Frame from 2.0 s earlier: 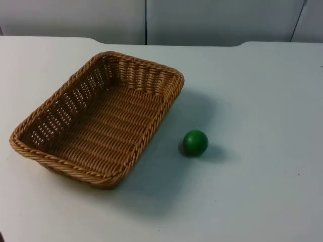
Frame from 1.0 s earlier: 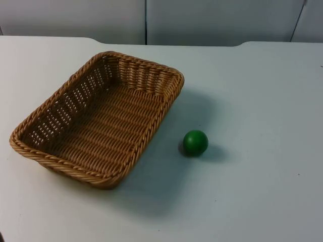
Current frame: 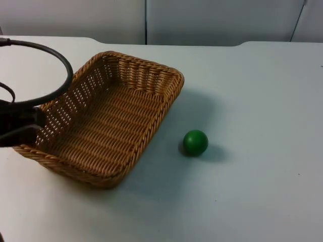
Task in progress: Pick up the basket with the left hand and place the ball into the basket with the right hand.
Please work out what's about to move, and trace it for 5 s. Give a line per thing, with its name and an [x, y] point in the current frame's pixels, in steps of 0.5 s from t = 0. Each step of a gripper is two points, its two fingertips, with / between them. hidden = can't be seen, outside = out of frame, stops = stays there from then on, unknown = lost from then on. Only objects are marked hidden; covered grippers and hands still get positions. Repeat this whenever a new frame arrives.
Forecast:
brown wicker basket: [98, 119] [98, 119] [98, 119] [98, 111] [97, 106] [91, 106] [77, 111] [79, 114] [81, 121] [82, 118] [86, 115]
robot's left gripper: [23, 149]/[58, 145] [26, 147]/[62, 144] [39, 150]/[72, 146] [52, 143]/[67, 140] [53, 149]/[67, 144] [56, 128]/[65, 125] [35, 146]/[45, 141] [27, 142]/[38, 139] [29, 150]/[39, 146] [30, 145]/[40, 141] [33, 142]/[43, 139]

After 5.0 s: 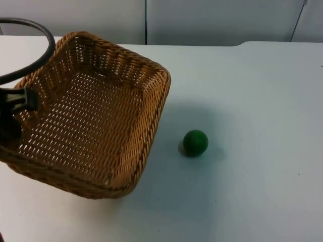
brown wicker basket: [86, 115] [87, 99] [89, 101] stops
green ball: [195, 143] [195, 143] [195, 143] [195, 143] [195, 143] [195, 143] [195, 143] [195, 143] [195, 143] [194, 138] [258, 26]
robot's left gripper: [33, 142]/[43, 139] [36, 128]/[47, 125] [38, 129]/[49, 126] [39, 129]/[49, 126] [38, 129]/[48, 126] [38, 128]/[48, 125] [38, 128]/[48, 125] [38, 128]/[48, 125] [38, 128]/[48, 125] stops
robot's right gripper: outside outside outside outside outside [275, 147]/[293, 126] [247, 163]/[263, 139] [220, 149]/[237, 129] [219, 176]/[237, 157] [221, 151]/[236, 139] [273, 56]/[292, 47]

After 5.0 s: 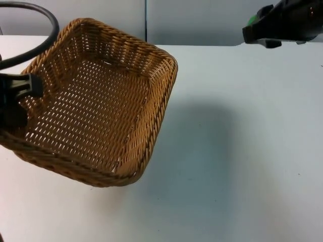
brown wicker basket: [90, 102] [110, 104] [149, 82] [154, 85] [154, 85] [140, 87] [124, 88] [121, 100] [121, 112] [119, 125] [119, 125]
green ball: [258, 26] [179, 60] [159, 56] [162, 60] [164, 65] [161, 78] [157, 93] [159, 102] [155, 115] [153, 124] [153, 124]
robot's left gripper: [39, 131]/[49, 128] [68, 119]/[78, 116] [97, 109]/[105, 105] [97, 109]/[105, 106] [97, 109]/[106, 106] [95, 108]/[104, 105] [73, 119]/[81, 115] [79, 136]/[87, 133] [82, 149]/[90, 145] [71, 153]/[100, 140] [48, 106]/[57, 101]
robot's right gripper: [273, 56]/[292, 47] [189, 97]/[202, 79] [185, 90]/[200, 73] [188, 90]/[204, 75] [175, 80]/[201, 61] outside outside outside outside outside outside

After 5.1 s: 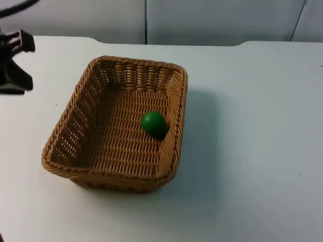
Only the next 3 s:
robot's left gripper: [45, 75]/[47, 75] outside outside outside outside stops

